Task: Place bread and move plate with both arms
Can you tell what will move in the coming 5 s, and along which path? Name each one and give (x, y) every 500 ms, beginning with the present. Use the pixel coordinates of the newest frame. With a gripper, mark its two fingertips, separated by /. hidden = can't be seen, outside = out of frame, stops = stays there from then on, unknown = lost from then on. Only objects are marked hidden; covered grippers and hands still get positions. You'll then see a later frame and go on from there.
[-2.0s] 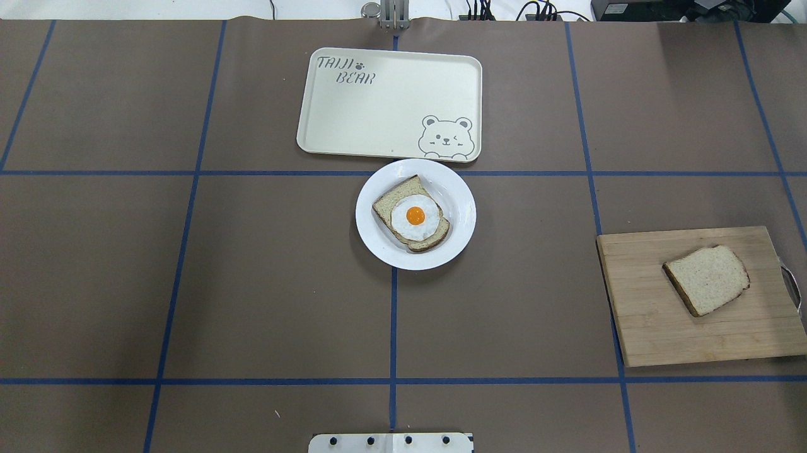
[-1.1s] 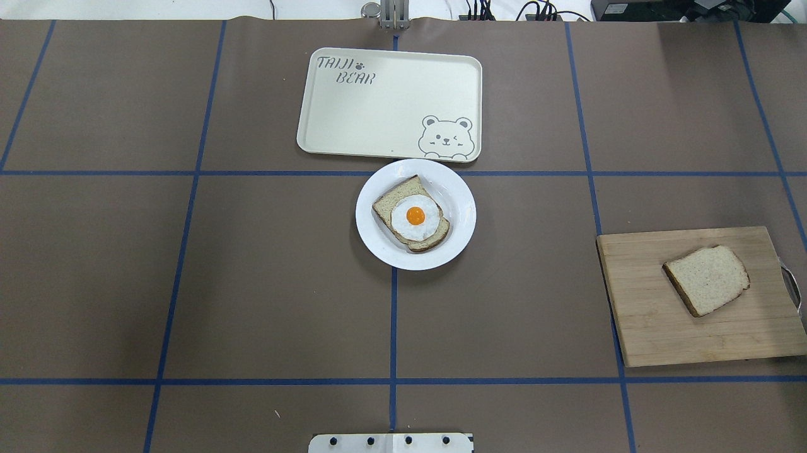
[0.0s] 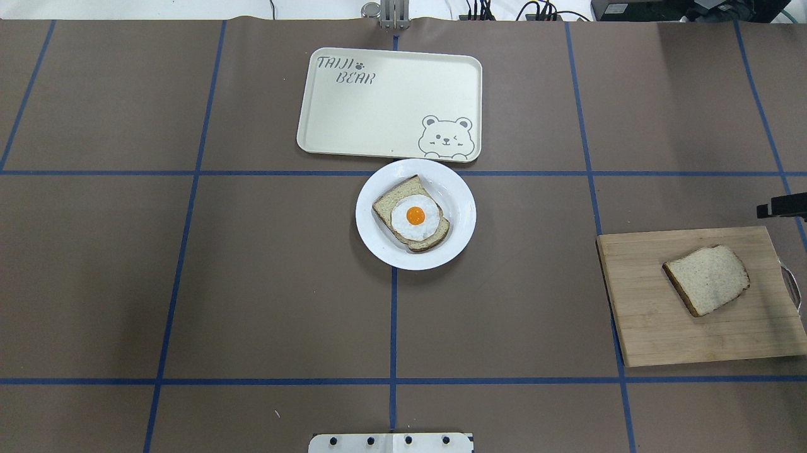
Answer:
plain bread slice: (707, 279) (707, 279) (707, 279) (707, 279) (707, 279) (702, 281) (694, 286) (705, 280) (705, 252) (653, 184) (532, 149)
robot's right gripper: (756, 214)/(800, 217) (720, 241)/(756, 247) (743, 265)/(773, 269) (732, 270)/(760, 273) (726, 275)/(752, 276) (728, 278)/(738, 278) (731, 279)/(732, 279) (746, 267)/(747, 268) (751, 238)/(752, 238) (695, 173)/(696, 173) (575, 141)/(575, 142)

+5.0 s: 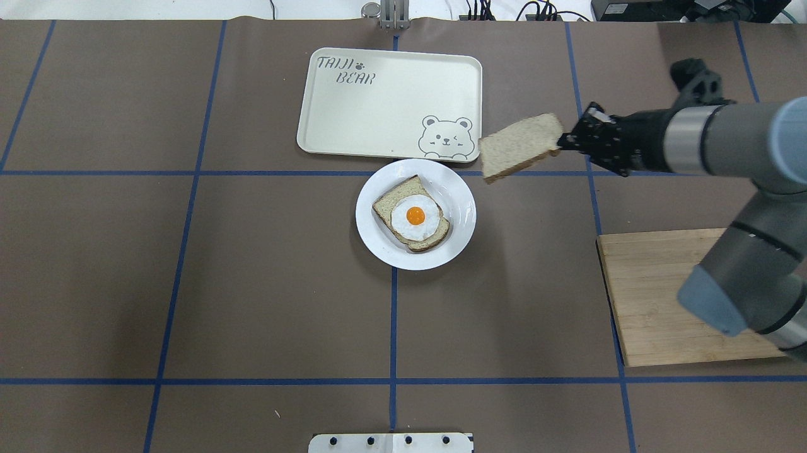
plain bread slice: (521, 146) (443, 162) (428, 178) (424, 192) (421, 201) stops
robot's left gripper: outside outside outside outside outside outside outside outside outside (27, 119)/(60, 117) (185, 176)/(217, 163)
robot's right gripper: (562, 142)/(563, 143) (468, 173)/(469, 174) (449, 187)/(450, 188) (444, 212)/(444, 213) (442, 222)/(443, 223) (440, 220)/(446, 228) (425, 222)/(458, 250) (464, 178)/(514, 191) (616, 108)/(671, 97) (802, 115)/outside outside

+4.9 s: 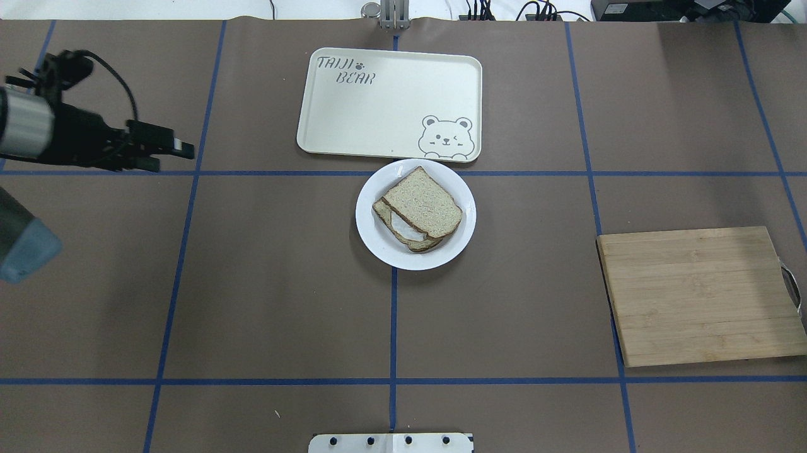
plain bread slice: (422, 203) (422, 203) (422, 203) (422, 203) (422, 203) (424, 202) (427, 200) (431, 199) (439, 201) (445, 201) (446, 175)
white round plate: (416, 214) (416, 214) (416, 214) (416, 214) (416, 214) (417, 214) (421, 213) (425, 212) (429, 211) (434, 210) (436, 186)
bread slice with fried egg: (411, 214) (411, 214) (411, 214) (411, 214) (411, 214) (412, 214) (416, 213) (420, 212) (425, 211) (429, 210) (430, 188)
robot's left gripper: (158, 166)/(189, 153) (264, 207)/(295, 191) (314, 231)/(338, 219) (348, 247)/(367, 239) (359, 245)/(378, 237) (366, 242)/(383, 232) (376, 236)/(390, 228) (378, 235)/(390, 228) (386, 231)/(389, 230) (392, 227)/(394, 226) (394, 210)/(395, 208)

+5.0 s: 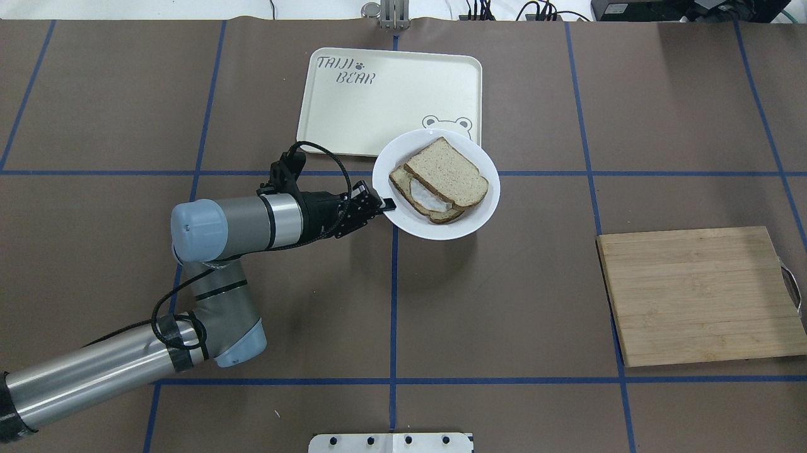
plain bread slice: (446, 172) (421, 118) (414, 79) (410, 78) (406, 80) stops
white round plate: (436, 184) (412, 131) (406, 92) (401, 90) (397, 92) stops
bread slice with fried egg: (430, 186) (406, 133) (402, 94) (399, 93) (397, 95) stops
robot's left gripper: (393, 206)/(394, 205) (369, 159)/(370, 157) (376, 119)/(377, 117) (371, 117)/(372, 115) (368, 123)/(375, 112) (344, 151)/(367, 119) (303, 159)/(339, 140) (175, 138)/(221, 143) outside/(44, 122) outside outside

